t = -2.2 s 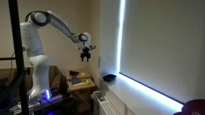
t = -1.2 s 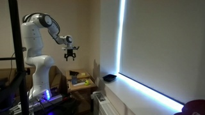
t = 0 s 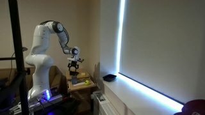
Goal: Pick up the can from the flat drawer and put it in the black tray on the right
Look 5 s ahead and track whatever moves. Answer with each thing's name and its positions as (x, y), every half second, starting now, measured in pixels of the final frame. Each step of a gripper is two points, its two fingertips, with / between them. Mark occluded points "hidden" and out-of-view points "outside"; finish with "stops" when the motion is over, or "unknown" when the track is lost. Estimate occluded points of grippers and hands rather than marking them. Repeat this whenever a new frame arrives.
blue-gray can: (74, 80) (74, 80) (74, 80) (74, 80) (74, 80) (74, 80) (74, 80) (74, 80) (74, 80) (75, 79) (75, 76)
gripper: (76, 71)/(70, 70) (76, 72)/(70, 71) (75, 74)/(70, 74) (76, 74)/(72, 74) (77, 75)/(73, 74) (77, 75)/(73, 75) (77, 76)/(73, 75) (77, 77)/(73, 77) (76, 80)/(72, 79) stops

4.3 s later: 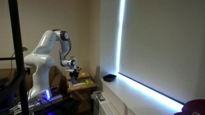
blue-gray can: (74, 80) (75, 77) (76, 73) (77, 67) (79, 70) (92, 68) (96, 66) (102, 66) (107, 66) (110, 70) (110, 72)
gripper: (76, 80)/(72, 79) (76, 79)/(72, 79) (78, 73)/(74, 73) (79, 67)/(75, 66) (81, 71)/(77, 70) (95, 65)/(92, 65) (97, 65)/(95, 65) (107, 64)/(106, 63) (108, 66)/(107, 65) (111, 71)/(110, 68) (111, 72)/(110, 69)

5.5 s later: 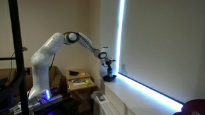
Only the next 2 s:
gripper: (111, 73)/(110, 70) (108, 75)/(107, 73) (109, 77)/(108, 75) (109, 73)/(108, 71) unknown

